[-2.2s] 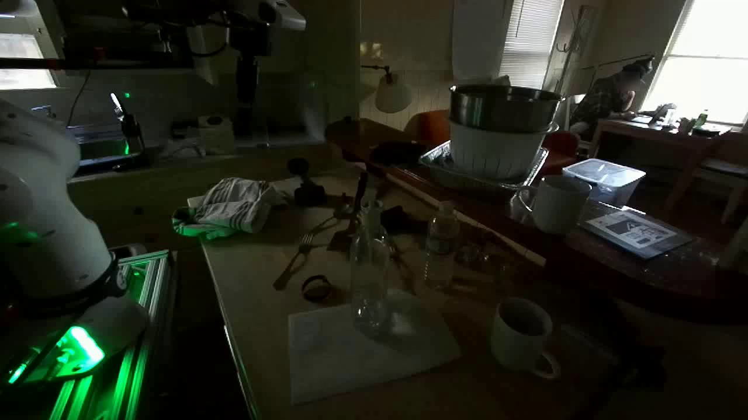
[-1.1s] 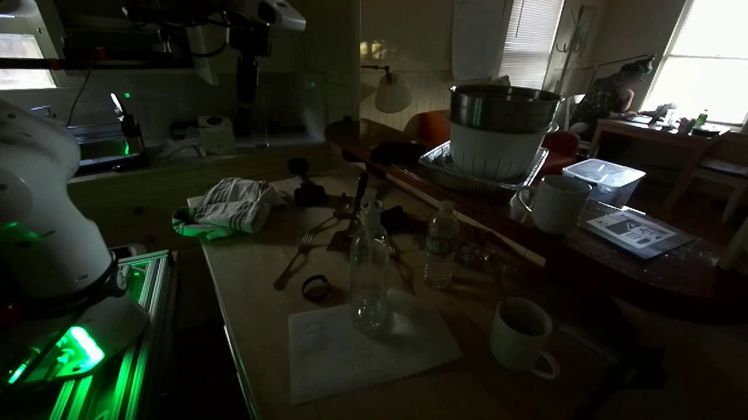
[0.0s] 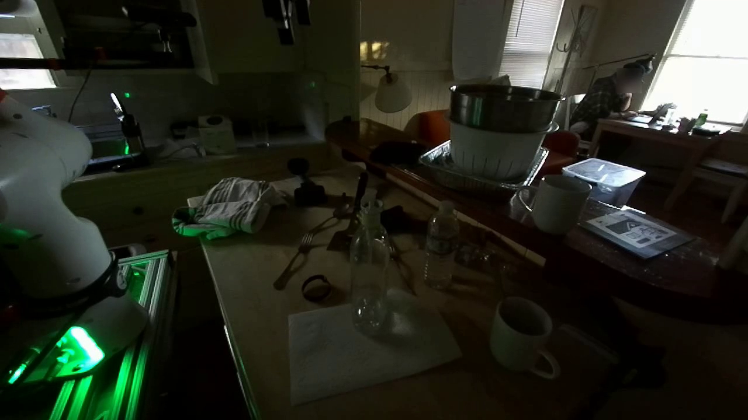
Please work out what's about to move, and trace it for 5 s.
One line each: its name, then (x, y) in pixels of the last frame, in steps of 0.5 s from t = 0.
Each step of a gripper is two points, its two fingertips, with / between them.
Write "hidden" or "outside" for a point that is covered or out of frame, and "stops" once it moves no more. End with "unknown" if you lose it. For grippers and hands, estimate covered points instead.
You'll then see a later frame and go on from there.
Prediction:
black robot gripper: (288, 44)/(305, 24) (311, 12)/(336, 0) (321, 8)/(347, 0) (371, 8)/(398, 0) (424, 34)/(449, 17) (441, 57)/(467, 35) (443, 75)/(471, 54) (452, 111)/(480, 94) (459, 122)/(483, 106) (465, 114)/(477, 106) (470, 99)/(475, 96)

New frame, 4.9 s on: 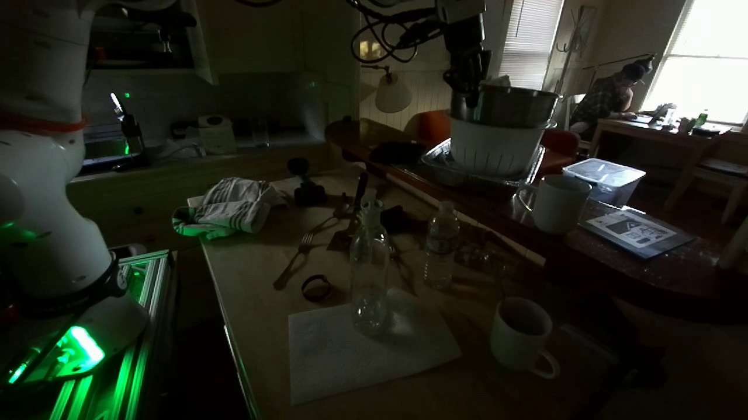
large steel mixing bowl: (503, 114) (510, 75) (525, 38) (551, 14) (551, 54) (493, 177) (459, 295) (449, 307) (417, 327) (394, 344) (387, 355)
smaller steel mixing bowl: (498, 112) hidden hidden hidden hidden (476, 166) (438, 282) (429, 292) (402, 319) (381, 340) (374, 352)
black robot gripper: (469, 108)/(473, 106) (474, 72)/(478, 70) (481, 37)/(486, 35) (484, 13)/(490, 9) (441, 38)/(448, 33) (361, 124)/(369, 120) (332, 218)/(341, 215) (333, 226)/(342, 222) (320, 245)/(329, 242) (310, 263)/(318, 261) (303, 278)/(312, 276)

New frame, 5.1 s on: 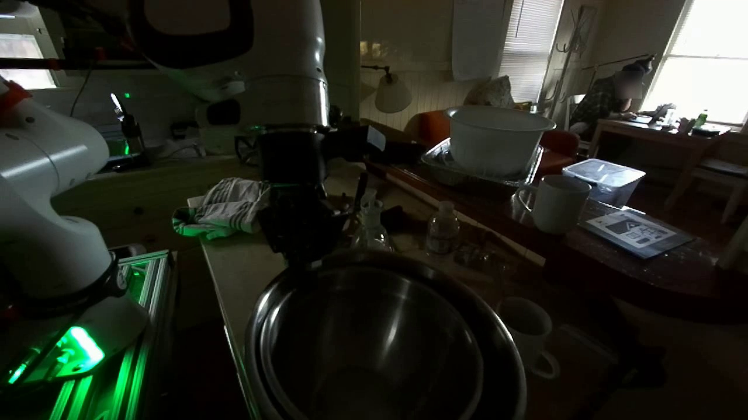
large steel mixing bowl: (386, 358) (380, 367) (390, 378) (401, 389) (401, 393) (392, 392) stops
smaller steel mixing bowl: (372, 355) (367, 363) (377, 374) (388, 385) (389, 389) (383, 387) stops
black robot gripper: (302, 282)/(311, 280) (300, 302)/(309, 300) (306, 315)/(314, 313) (312, 328)/(320, 325) (313, 335)/(322, 333) (311, 338)/(320, 336) (305, 331)/(326, 333) (293, 309)/(345, 321) (293, 304)/(352, 321) (295, 304)/(358, 325) (313, 303)/(403, 325)

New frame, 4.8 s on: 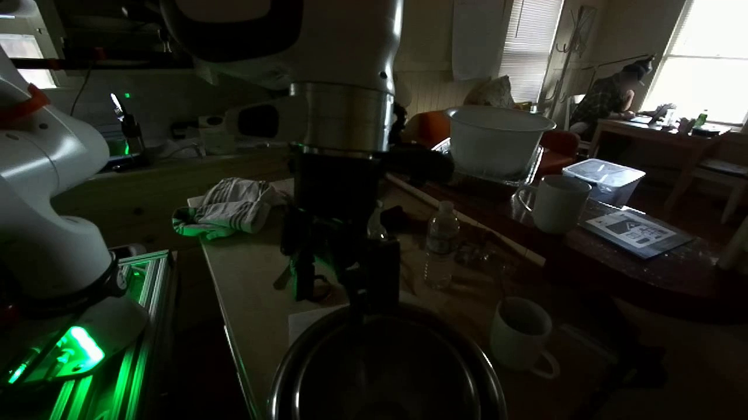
black robot gripper: (303, 300)/(369, 324) (327, 310)/(440, 332) (345, 333)/(460, 362) (366, 347)/(476, 383) (387, 360)/(491, 404) (401, 374)/(498, 412) (415, 387)/(506, 419) (405, 381)/(501, 419) (395, 374)/(494, 414) (395, 391)/(488, 416) (395, 407)/(483, 418)

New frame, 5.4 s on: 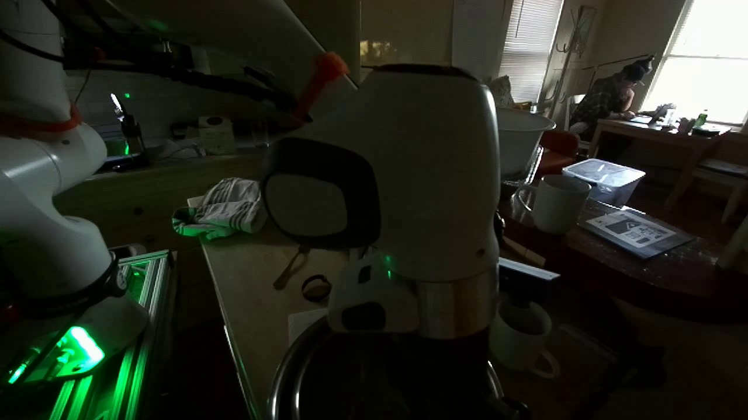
black robot gripper: (395, 419)/(479, 419) (415, 419)/(467, 419) (435, 419)/(455, 419) (442, 419)/(456, 419) (442, 419)/(462, 419) (422, 402)/(486, 419) (406, 390)/(496, 419) (397, 388)/(484, 419) (389, 393)/(473, 419) stops

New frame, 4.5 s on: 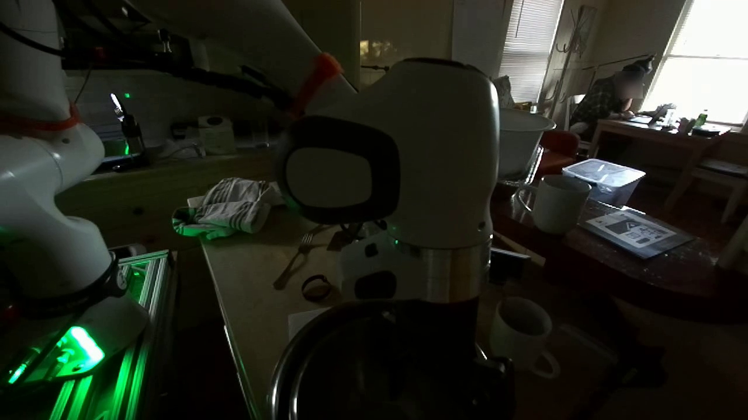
large steel mixing bowl: (387, 392) (387, 392) (387, 392) (387, 392) (383, 390) (378, 389) (372, 388) (367, 387) stops
smaller steel mixing bowl: (387, 396) (387, 396) (387, 396) (386, 394) (381, 391) (375, 388) (369, 386) (363, 385) stops
black robot gripper: (388, 394)/(472, 419) (388, 395)/(472, 419) (392, 407)/(476, 419) (393, 410)/(475, 419) (408, 417)/(444, 419) (418, 419)/(434, 419) (422, 419)/(438, 419) (426, 419)/(442, 419) (425, 419)/(448, 419) (420, 419)/(455, 419) (406, 408)/(466, 419)

